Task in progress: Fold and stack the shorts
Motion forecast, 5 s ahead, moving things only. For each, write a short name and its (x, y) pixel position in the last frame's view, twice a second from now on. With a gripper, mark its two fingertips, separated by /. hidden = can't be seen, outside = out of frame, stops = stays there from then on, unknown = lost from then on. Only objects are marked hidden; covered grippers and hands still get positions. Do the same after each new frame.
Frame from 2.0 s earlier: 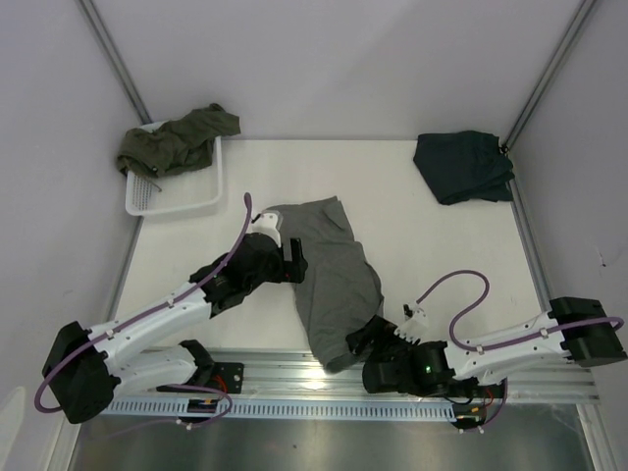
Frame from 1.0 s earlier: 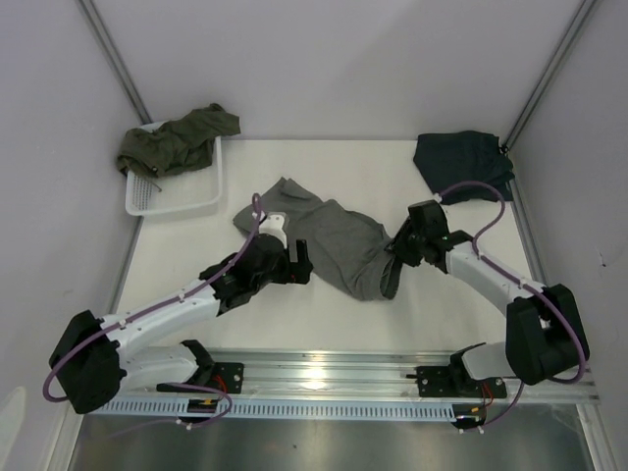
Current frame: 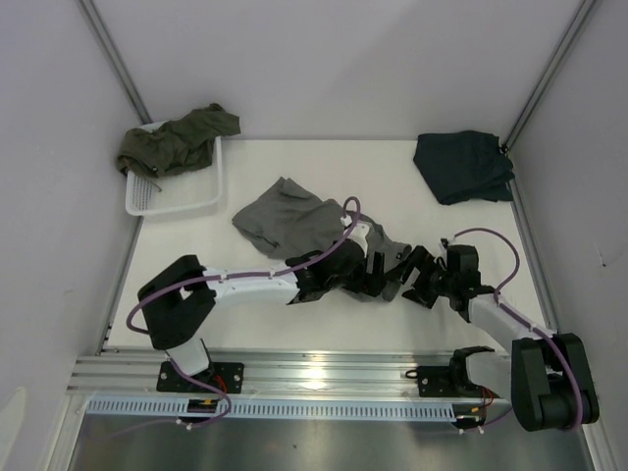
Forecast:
grey shorts: (319, 237) (317, 236) (317, 237) (318, 238) (318, 238) (318, 238) (318, 238) (320, 238) (338, 241) (349, 248) (344, 254)
robot's left gripper: (357, 273)/(384, 282) (346, 278)/(368, 283) (344, 265)/(363, 268) (353, 281)/(360, 283) (358, 288)/(365, 290) (358, 290)/(365, 292) (359, 290)/(364, 292) (357, 290)/(366, 293) (300, 241)/(320, 242) (279, 228)/(300, 226) (296, 181)/(314, 186)
robot's right gripper: (384, 275)/(403, 292) (390, 264)/(406, 280) (381, 272)/(396, 289) (377, 268)/(392, 285) (370, 269)/(386, 287) (386, 271)/(402, 288) (372, 265)/(388, 280) (381, 278)/(381, 278) (407, 267)/(407, 267) (413, 277)/(413, 277) (406, 286)/(406, 287)

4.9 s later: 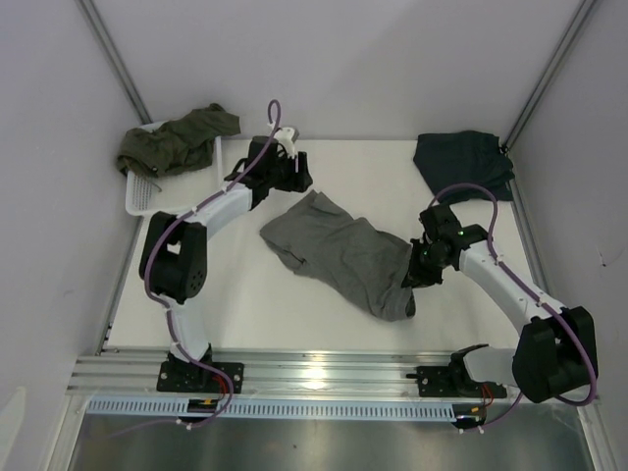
robot's left gripper: (293, 179)/(311, 182) (304, 204)/(318, 208) (310, 200)/(320, 203) (318, 199)/(318, 199) (320, 177)/(320, 177) (307, 198)/(321, 200) (311, 202)/(323, 204) (309, 193)/(322, 196) (314, 192)/(325, 195) (314, 200)/(326, 204) (315, 206)/(325, 209)
robot's right gripper: (406, 286)/(406, 286) (405, 287)/(405, 287) (403, 289)/(403, 289) (400, 296)/(400, 296) (392, 306)/(392, 306) stops

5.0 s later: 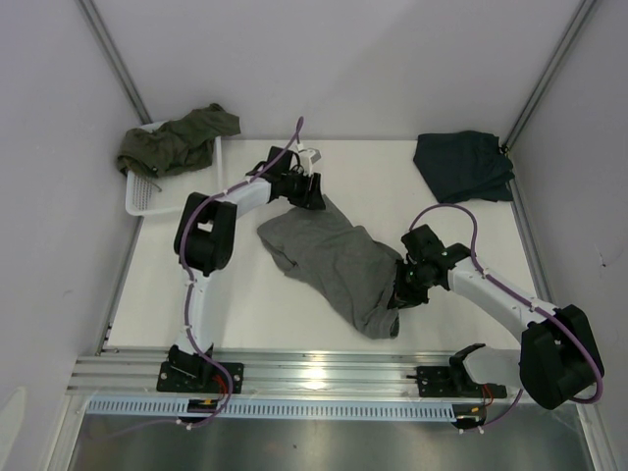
robot's left gripper: (315, 205)/(325, 208) (324, 205)/(324, 205) (325, 194)/(325, 194) (316, 192)/(326, 193) (290, 199)/(311, 200) (301, 221)/(323, 225) (295, 238)/(317, 237) (271, 262)/(294, 257) (277, 252)/(300, 250) (297, 280)/(303, 280) (278, 288)/(284, 287)
robot's right gripper: (391, 307)/(391, 307) (391, 307)/(391, 307) (391, 311)/(391, 311) (392, 315)/(392, 315) (396, 311)/(396, 311) (408, 293)/(408, 293) (410, 285)/(410, 285) (404, 252)/(404, 252) stops

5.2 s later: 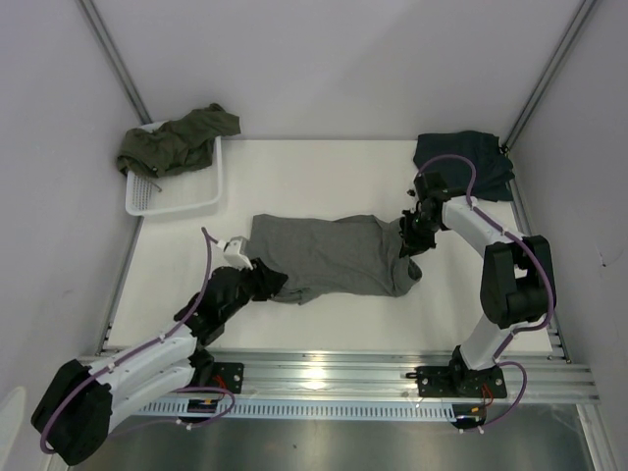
grey shorts: (330, 257) (329, 257) (327, 256) (327, 253) (324, 250) (328, 249) (339, 251) (347, 250) (334, 259) (324, 262) (320, 265)
robot's left gripper: (278, 276)/(286, 276) (311, 247)/(323, 243) (319, 243)/(330, 236) (324, 244)/(334, 237) (329, 243)/(340, 236) (318, 223)/(337, 213) (258, 252)/(279, 242) (269, 266)/(289, 260) (280, 286)/(299, 283) (282, 290)/(301, 288) (283, 290)/(302, 288)
robot's right gripper: (404, 256)/(404, 256) (402, 257)/(402, 257) (399, 256)/(399, 256) (399, 253)/(399, 253) (376, 237)/(376, 237) (384, 233)/(384, 233) (401, 239)/(402, 239) (402, 235)/(402, 235) (373, 228)/(373, 228) (342, 235)/(342, 235) (324, 237)/(324, 237)

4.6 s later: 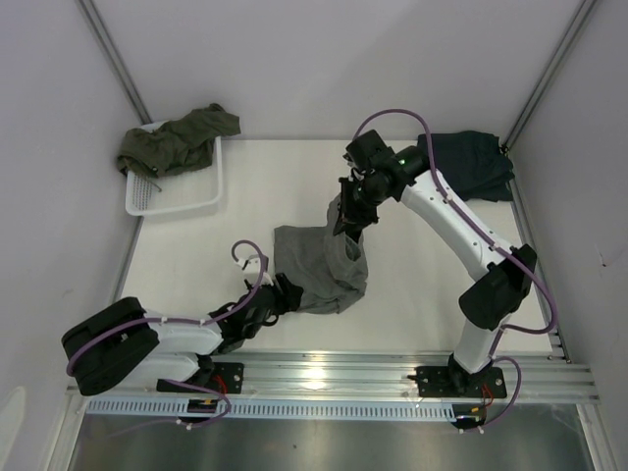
grey shorts: (322, 263) (320, 266) (318, 269) (316, 273) (315, 274) (315, 273) (315, 272) (315, 274) (316, 272) (318, 270) (320, 268)
robot's left gripper: (282, 290)/(302, 288) (282, 291)/(301, 289) (258, 295)/(281, 290) (244, 300)/(272, 294) (240, 294)/(270, 287) (239, 267)/(269, 260) (244, 267)/(275, 261) (244, 269)/(275, 264) (244, 270)/(274, 265) (255, 276)/(286, 273) (265, 272)/(296, 270)
robot's right gripper: (338, 234)/(338, 234) (320, 239)/(320, 239) (310, 254)/(310, 254) (286, 268)/(309, 268) (297, 258)/(300, 259) (274, 278)/(274, 278) (273, 290)/(273, 290) (270, 245)/(270, 245) (273, 251)/(279, 254) (317, 216)/(339, 222) (355, 240)/(378, 249)

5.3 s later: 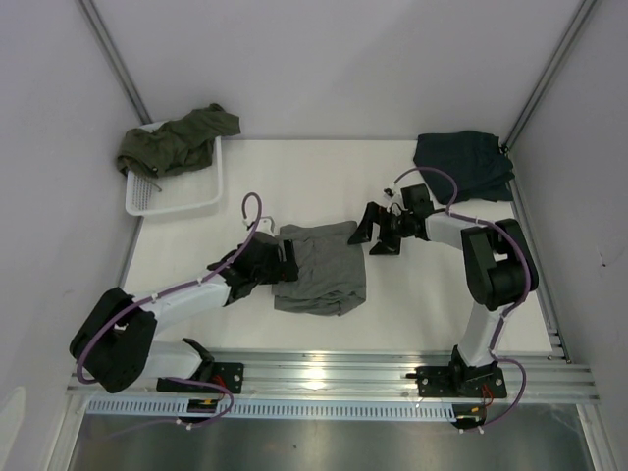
grey shorts: (320, 268) (319, 268) (315, 269) (336, 221) (352, 182) (389, 169) (428, 154) (436, 154) (453, 156) (457, 160) (457, 161)
robot's right gripper: (349, 243)/(369, 252) (334, 243)/(351, 250) (338, 250)/(339, 250) (359, 212)/(359, 212) (381, 174)/(381, 175) (417, 164)/(418, 165) (455, 127)/(456, 127) (460, 137)/(460, 137) (485, 139)/(485, 139) (493, 148)/(495, 153) (488, 153)/(498, 172)

